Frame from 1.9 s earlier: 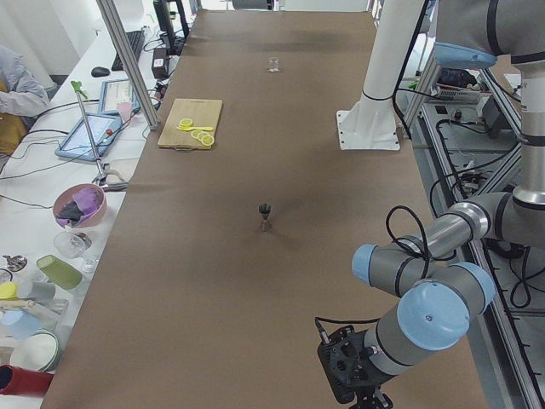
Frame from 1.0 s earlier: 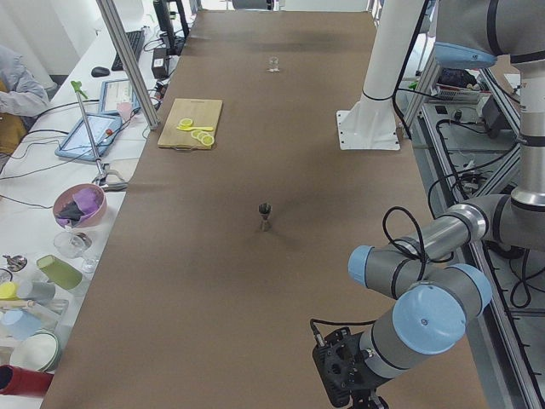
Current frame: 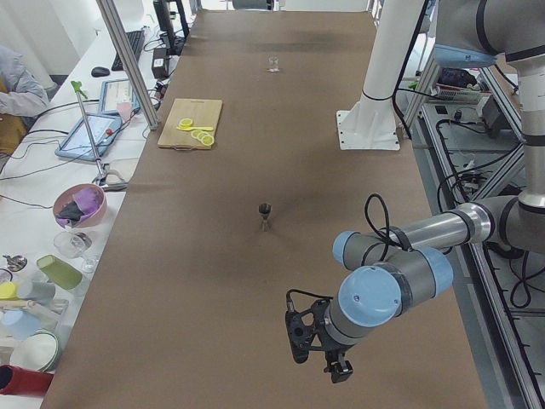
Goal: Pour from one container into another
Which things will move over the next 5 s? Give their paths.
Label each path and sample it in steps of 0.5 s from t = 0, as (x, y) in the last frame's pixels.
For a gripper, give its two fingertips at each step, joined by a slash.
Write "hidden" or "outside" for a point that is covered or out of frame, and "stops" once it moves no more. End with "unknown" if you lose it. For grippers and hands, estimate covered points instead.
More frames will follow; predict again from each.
robot's left gripper: (327, 368)/(317, 327) (318, 359)/(317, 320) (315, 356)/(316, 318) (316, 357)/(317, 318) (316, 353)/(311, 314) (315, 353)/(310, 314) (306, 345)/(305, 307) (302, 338)/(303, 302) (302, 335)/(303, 300) (301, 334)/(303, 299) (294, 332)/(296, 297)
robot's right gripper: (272, 14)/(273, 7) (272, 14)/(273, 8) (272, 15)/(273, 8) (272, 15)/(274, 8) (272, 15)/(273, 8) (269, 14)/(271, 7) (266, 14)/(266, 9) (268, 20)/(265, 18) (272, 21)/(266, 21) (276, 27)/(266, 26) (283, 36)/(270, 34)

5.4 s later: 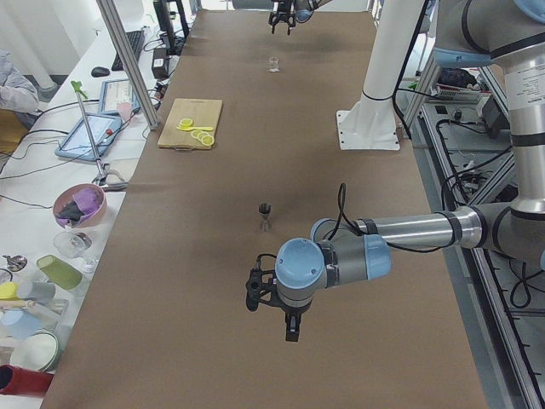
robot's left gripper: (292, 331)/(294, 296) (293, 332)/(295, 297) (286, 336)/(289, 301) (263, 311)/(273, 280) (258, 274)/(274, 248) (274, 245)/(288, 224) (285, 233)/(300, 216) (289, 225)/(303, 205) (289, 227)/(302, 207) (292, 223)/(303, 204) (298, 219)/(306, 200)
robot's right gripper: (288, 39)/(274, 38) (291, 46)/(277, 44) (288, 50)/(274, 48) (290, 53)/(275, 50) (287, 58)/(272, 56) (285, 63)/(271, 62) (285, 66)/(270, 64) (281, 68)/(266, 67) stops

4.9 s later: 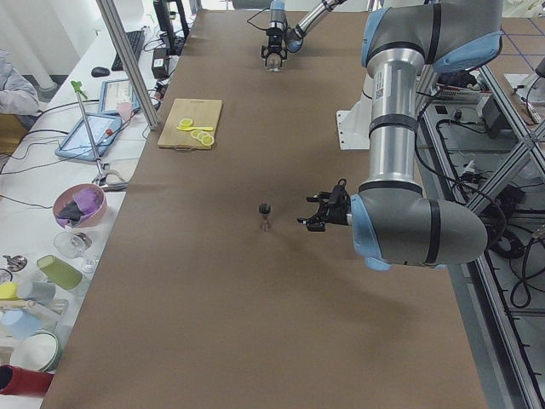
small clear glass cup: (273, 65) (273, 65) (273, 65) (273, 63) (268, 59) (262, 54) (256, 49) (251, 45) (248, 43) stops
robot's left gripper: (298, 219)/(307, 200) (297, 219)/(304, 201) (293, 227)/(297, 207) (292, 231)/(295, 209) (284, 238)/(285, 217) (278, 234)/(278, 214) (275, 228)/(275, 211) (273, 233)/(272, 214) (268, 233)/(267, 214) (266, 233)/(264, 215) (263, 228)/(261, 216)
robot's right gripper: (282, 71)/(268, 70) (281, 72)/(269, 71) (280, 72)/(269, 71) (279, 72)/(271, 71) (275, 67)/(267, 66) (270, 61)/(262, 60) (262, 58)/(254, 56) (256, 54)/(247, 52) (253, 53)/(245, 52) stops

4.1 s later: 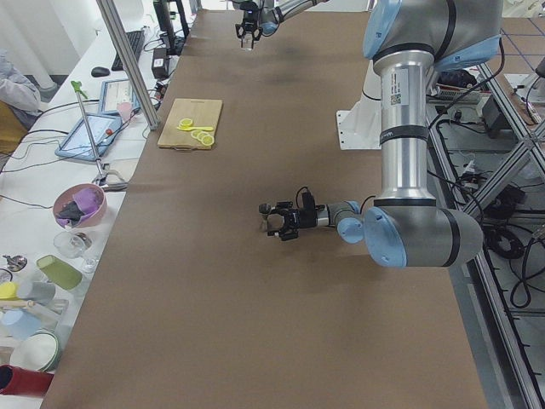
steel jigger: (265, 216) (264, 216) (264, 215) (263, 215) (264, 191) (264, 167) (264, 137) (263, 109) (260, 88) (255, 83) (251, 78)
small clear glass cup: (247, 43) (246, 42) (246, 41) (245, 40) (247, 39) (248, 37) (251, 34) (253, 32) (252, 33) stops
robot's left gripper: (267, 233)/(265, 214) (266, 233)/(263, 215) (262, 227)/(261, 215) (260, 221)/(259, 216) (259, 203)/(259, 199) (260, 171)/(260, 168) (260, 135)/(261, 132) (258, 111)/(260, 109) (256, 92)/(258, 91) (248, 85)/(250, 84) (246, 82)/(248, 81)
robot's right gripper: (253, 53)/(244, 52) (251, 51)/(242, 50) (251, 51)/(242, 50) (251, 50)/(242, 49) (252, 49)/(243, 48) (254, 48)/(244, 47) (256, 45)/(246, 44) (260, 42)/(250, 41) (259, 44)/(248, 43) (262, 45)/(252, 44) (258, 48)/(248, 47)

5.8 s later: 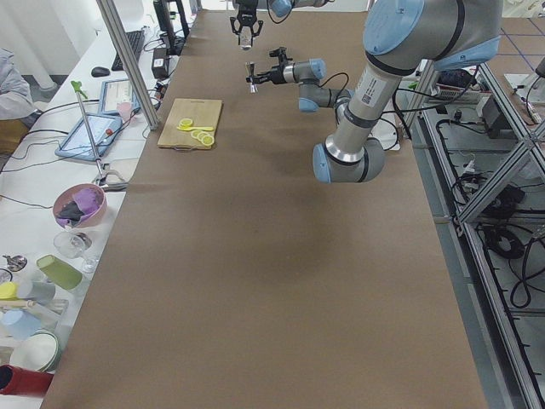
small clear glass cup: (245, 39) (245, 44) (241, 46) (241, 48) (243, 50) (246, 51) (248, 51) (248, 51) (246, 52) (243, 52) (241, 52)
robot's right gripper: (251, 51)/(241, 50) (251, 56)/(241, 55) (248, 58)/(237, 57) (246, 59)/(235, 57) (249, 62)/(238, 61) (255, 63)/(244, 63) (257, 63)/(246, 62) (255, 61)/(245, 61) (252, 62)/(241, 62) stops

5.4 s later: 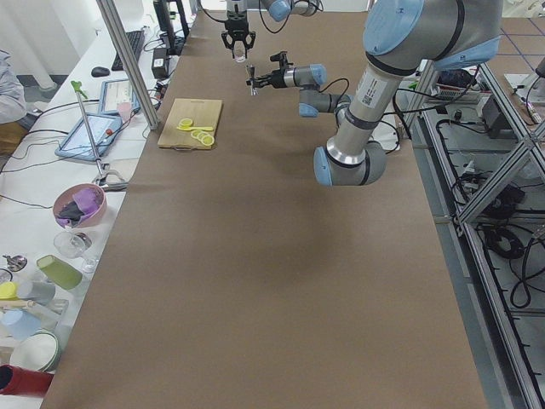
steel jigger: (252, 79) (252, 80) (252, 80) (252, 80) (252, 80) (252, 80) (252, 80) (252, 80) (254, 93) (255, 109) (257, 124)
small clear glass cup: (239, 52) (241, 52) (243, 53) (245, 53) (246, 54) (246, 54) (247, 52) (248, 51) (252, 47) (255, 43) (258, 40)
robot's left gripper: (248, 84)/(250, 82) (248, 84)/(250, 83) (248, 84)/(250, 83) (248, 84)/(250, 83) (248, 84)/(250, 83) (248, 84)/(250, 82) (248, 84)/(250, 83) (248, 84)/(250, 83) (246, 88)/(249, 87) (246, 96)/(248, 94) (252, 125)/(254, 122)
robot's right gripper: (247, 62)/(236, 62) (248, 63)/(238, 63) (250, 62)/(240, 63) (252, 62)/(241, 63) (253, 62)/(242, 63) (253, 62)/(242, 63) (253, 62)/(243, 63) (255, 60)/(245, 61) (256, 53)/(246, 53) (260, 48)/(250, 48) (263, 50)/(254, 50)

